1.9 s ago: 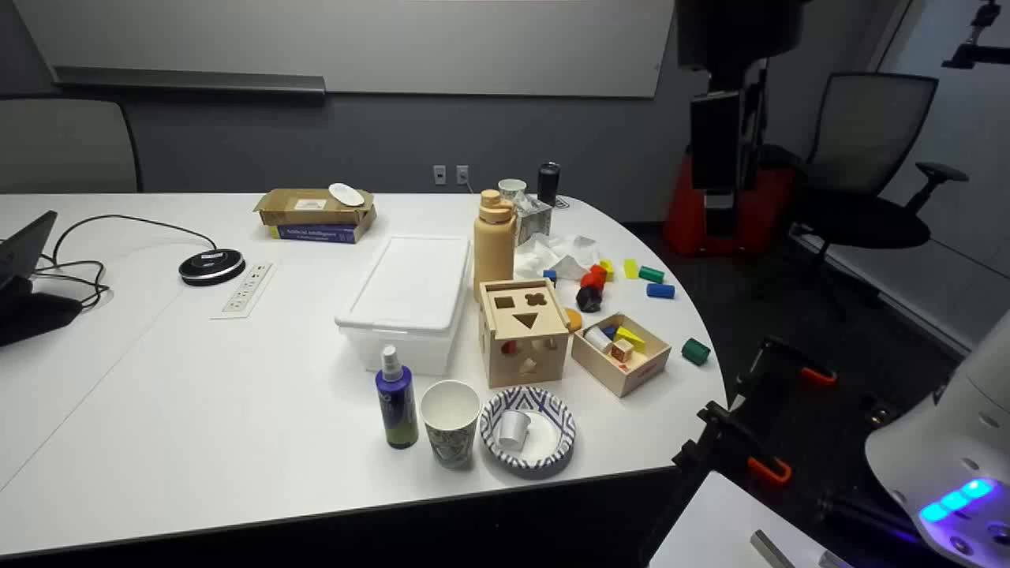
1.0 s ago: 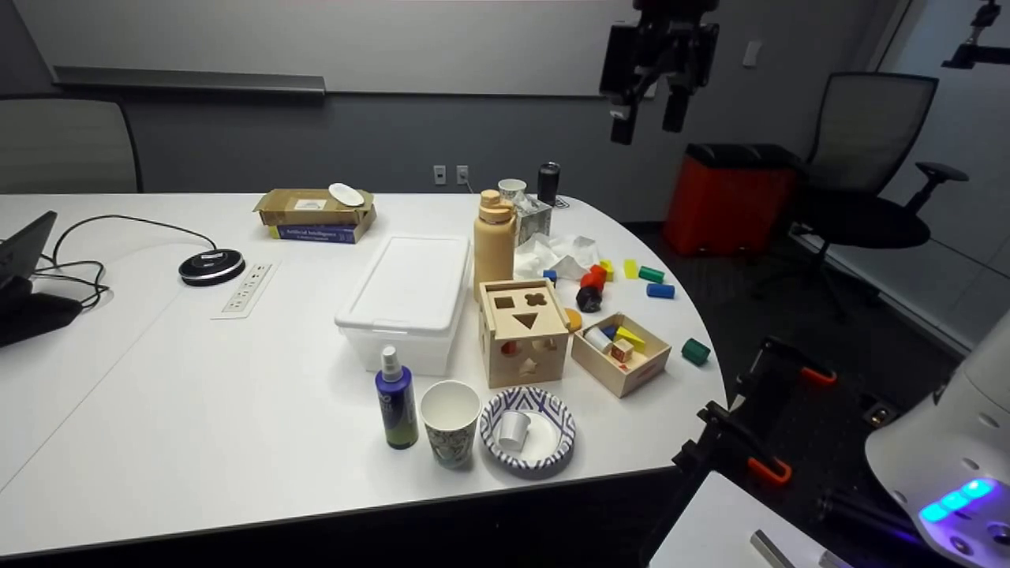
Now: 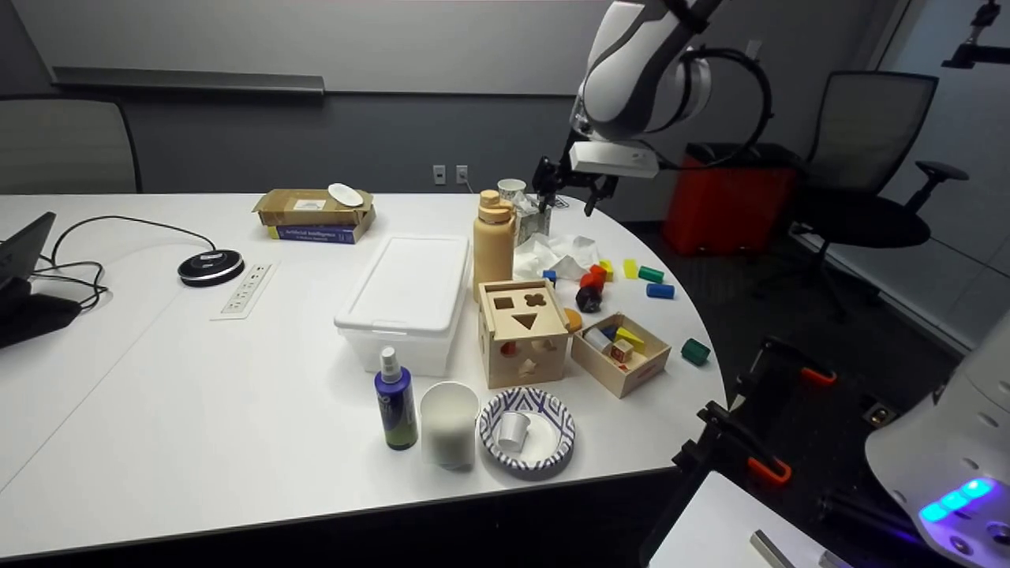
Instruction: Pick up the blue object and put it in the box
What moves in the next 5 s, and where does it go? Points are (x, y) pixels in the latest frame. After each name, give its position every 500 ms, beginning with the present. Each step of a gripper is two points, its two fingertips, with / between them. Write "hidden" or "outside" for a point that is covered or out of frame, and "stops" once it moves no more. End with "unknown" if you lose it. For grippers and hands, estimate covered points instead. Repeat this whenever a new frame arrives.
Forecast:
gripper: (585, 212)/(544, 210) (562, 254)/(523, 255) (567, 280)/(529, 285) (565, 284)/(529, 290) (558, 295)/(521, 301) (545, 294)/(509, 299) (542, 300)/(507, 306) (533, 304)/(515, 307) (530, 304)/(514, 307) (521, 284)/(504, 286) (525, 259)/(507, 262)

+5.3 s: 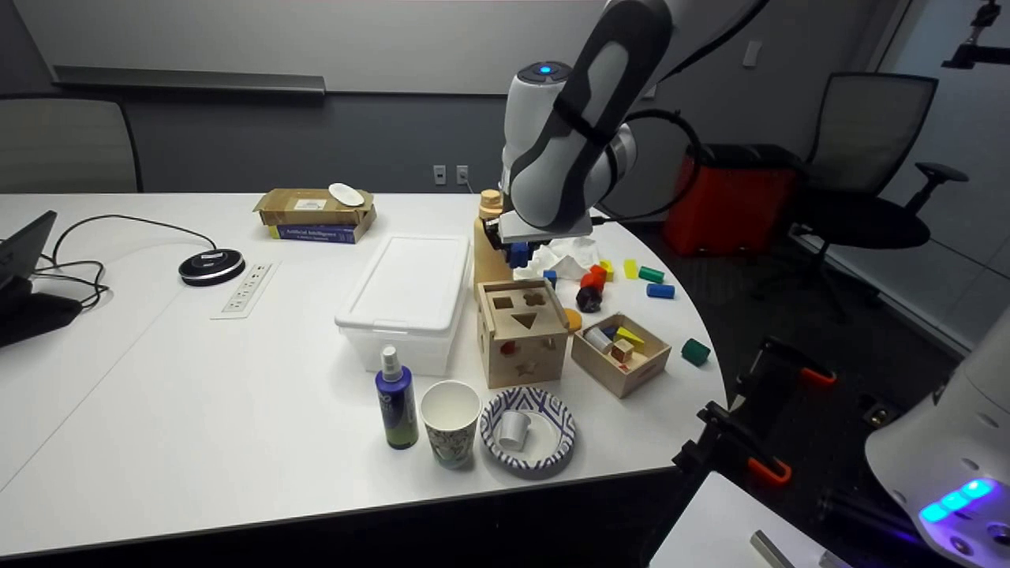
blue block: (519, 251) (547, 263) (557, 275) (556, 279) (550, 279) (541, 282) (535, 287) stops
gripper: (528, 255)/(509, 257) (557, 264)/(536, 266) (570, 276)/(548, 278) (566, 284)/(545, 286) (559, 280)/(539, 281) (547, 283)/(528, 285) (544, 287)/(525, 289) stops

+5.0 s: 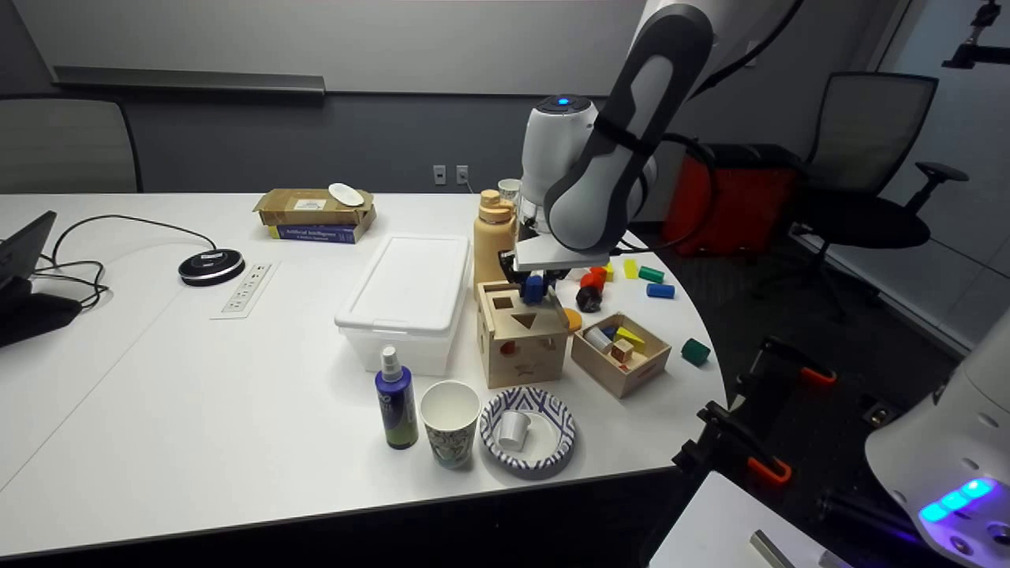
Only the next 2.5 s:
gripper: (542, 291)/(523, 292) (542, 291)/(523, 293) (544, 293)/(525, 295) (547, 296)/(526, 299) (565, 304)/(522, 310) (563, 302)/(518, 307)

